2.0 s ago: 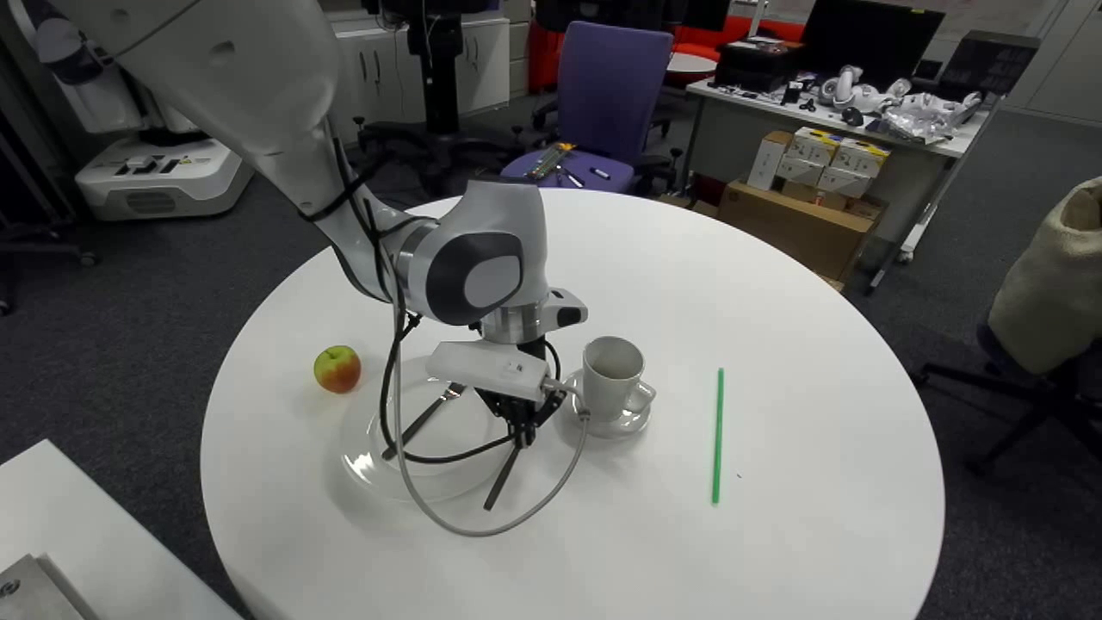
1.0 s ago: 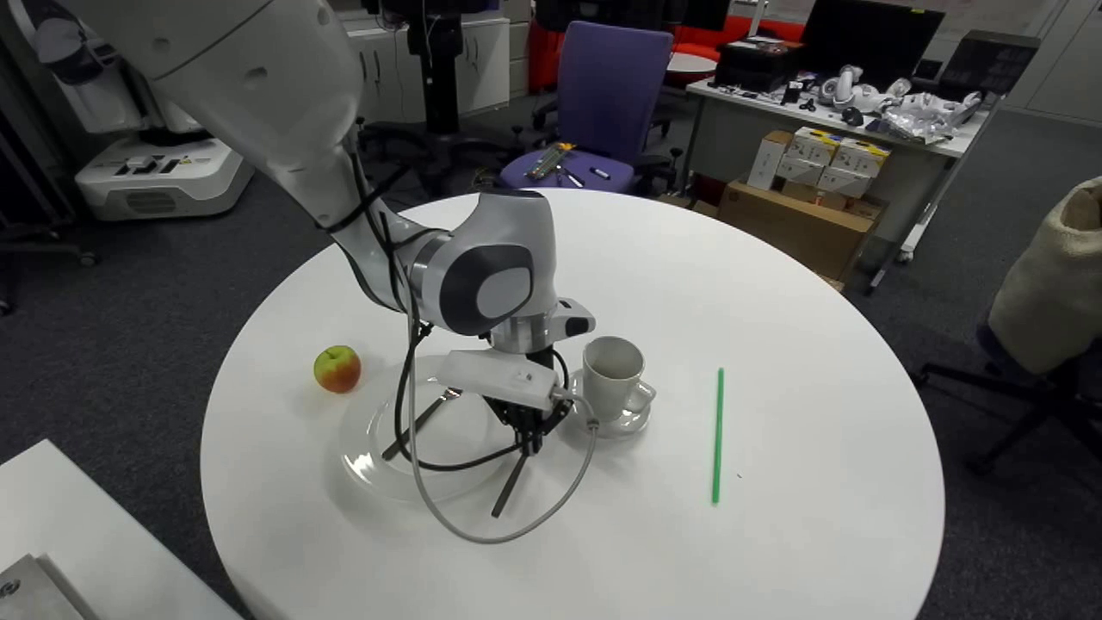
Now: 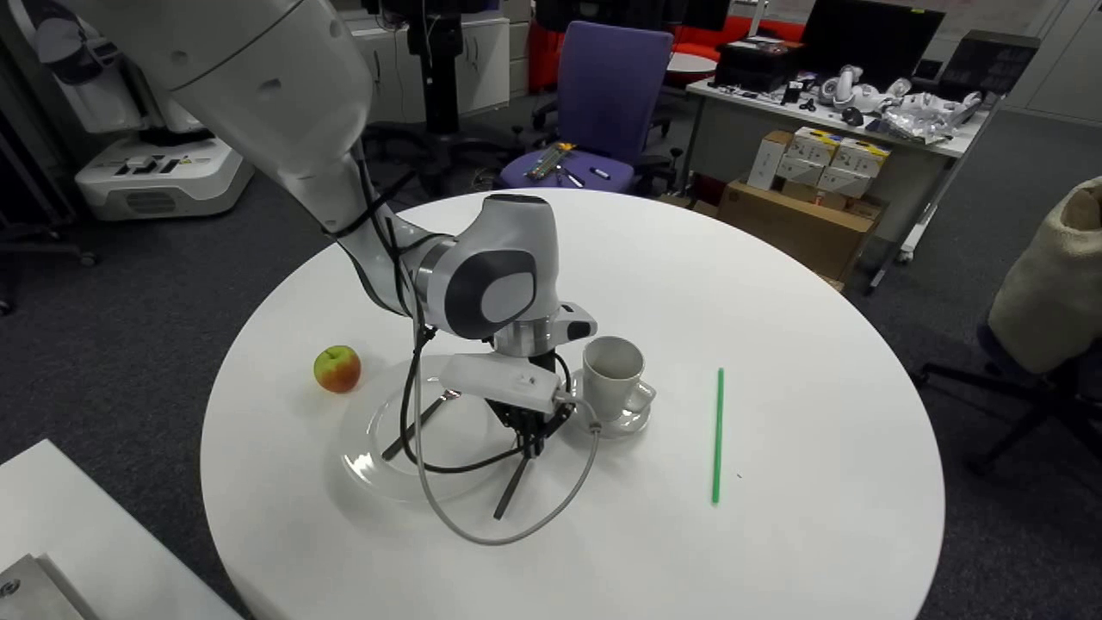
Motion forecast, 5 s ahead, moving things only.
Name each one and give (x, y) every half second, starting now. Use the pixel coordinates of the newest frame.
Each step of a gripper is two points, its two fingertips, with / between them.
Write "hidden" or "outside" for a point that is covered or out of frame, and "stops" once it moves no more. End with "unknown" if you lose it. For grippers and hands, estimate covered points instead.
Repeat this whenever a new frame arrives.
gripper: (535, 454)/(529, 452) (535, 455)/(529, 453) (536, 455)/(529, 454) (535, 455)/(530, 453) (536, 455)/(528, 453) (535, 454)/(530, 453) (540, 452)/(535, 451) (544, 440)/(542, 439) (543, 415)/(538, 414) (507, 396)/(498, 395) (495, 385)/(455, 380)

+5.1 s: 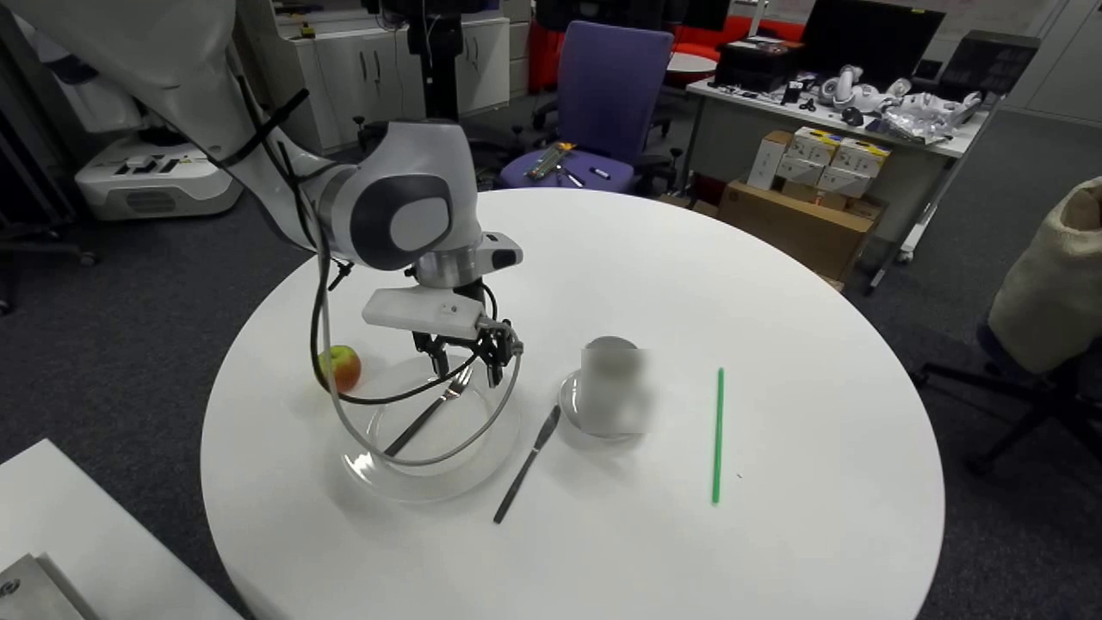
metal fork: (430, 410) (430, 410) (430, 410) (430, 410) (430, 410) (431, 410) (437, 415) (439, 412) (436, 403) (428, 387) (410, 376)
gripper: (495, 384)/(448, 376) (484, 384)/(435, 364) (476, 391)/(433, 366) (472, 399)/(429, 375) (459, 421)/(415, 400) (454, 431)/(414, 412) (446, 425)/(431, 417) (443, 420)/(437, 417) (442, 411)/(436, 409) (433, 390)/(427, 389) (419, 380)/(412, 378)

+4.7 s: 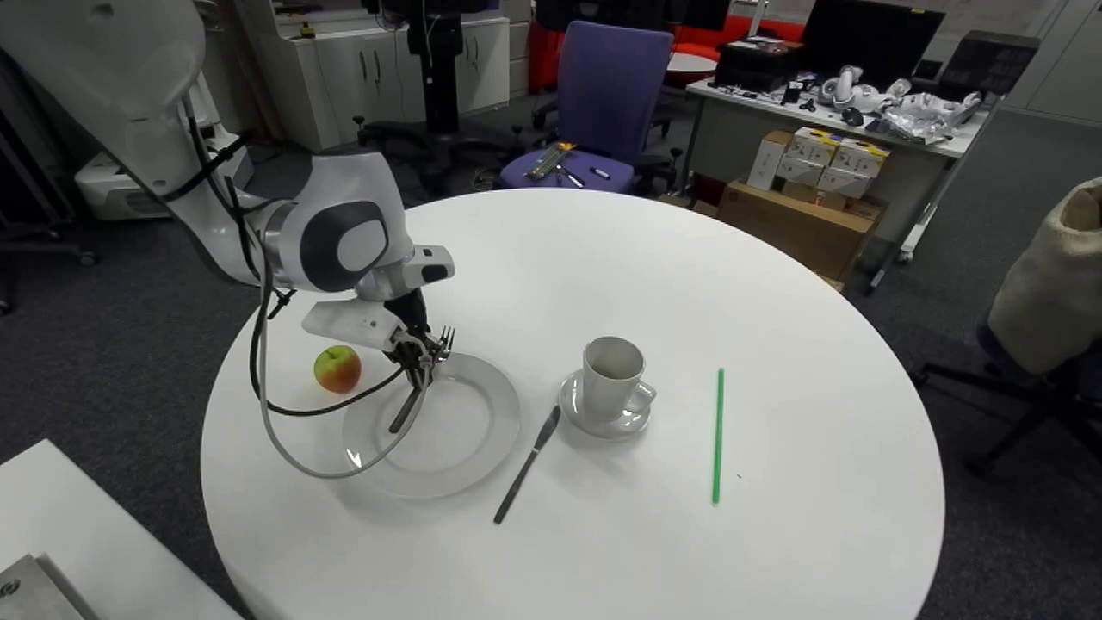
metal fork: (422, 379) (399, 373) (378, 371) (374, 370) (378, 380) (389, 392) (399, 400) (391, 389) (374, 372) (360, 364) (355, 368)
gripper: (427, 385)/(420, 383) (407, 378)/(400, 376) (382, 376)/(376, 373) (377, 377)/(371, 374) (379, 382)/(373, 379) (393, 399)/(387, 396) (403, 407)/(398, 403) (397, 397)/(391, 393) (378, 376)/(372, 373) (363, 368)/(358, 366) (359, 373)/(354, 370)

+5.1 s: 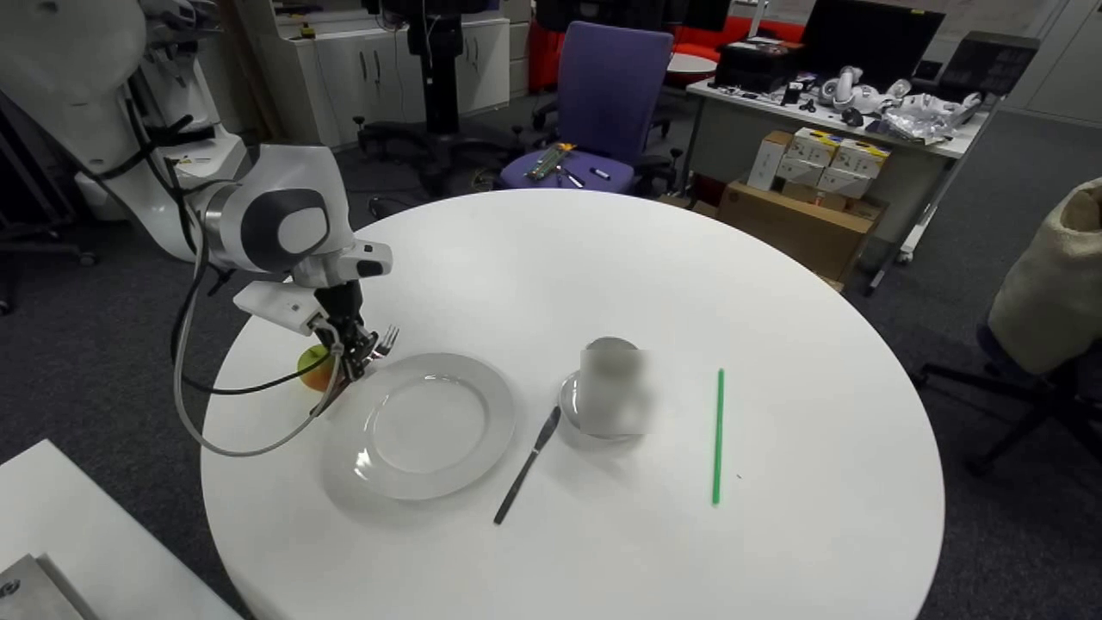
metal fork: (355, 370) (355, 376) (358, 377) (361, 379) (363, 381) (367, 385) (369, 388) stops
white dinner plate: (427, 425) (427, 425) (429, 425) (432, 428) (434, 431) (438, 434) (439, 436) (439, 436) (441, 437) stops
gripper: (358, 376)/(353, 373) (359, 381)/(353, 379) (361, 382)/(356, 379) (365, 384)/(359, 381) (368, 386)/(362, 384) (371, 390)/(366, 388) (372, 392)/(366, 390) (371, 396)/(366, 394) stops

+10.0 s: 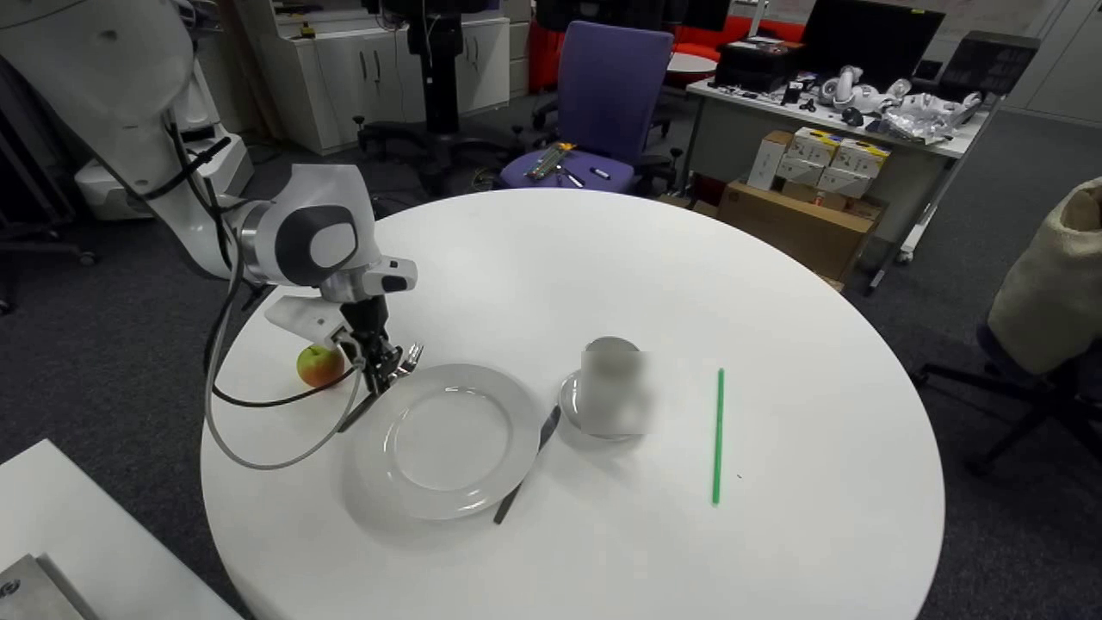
gripper: (385, 392)/(376, 387) (385, 388)/(377, 385) (396, 376)/(387, 373) (407, 368)/(398, 364) (417, 378)/(409, 373) (423, 393)/(415, 388) (422, 409)/(415, 404) stops

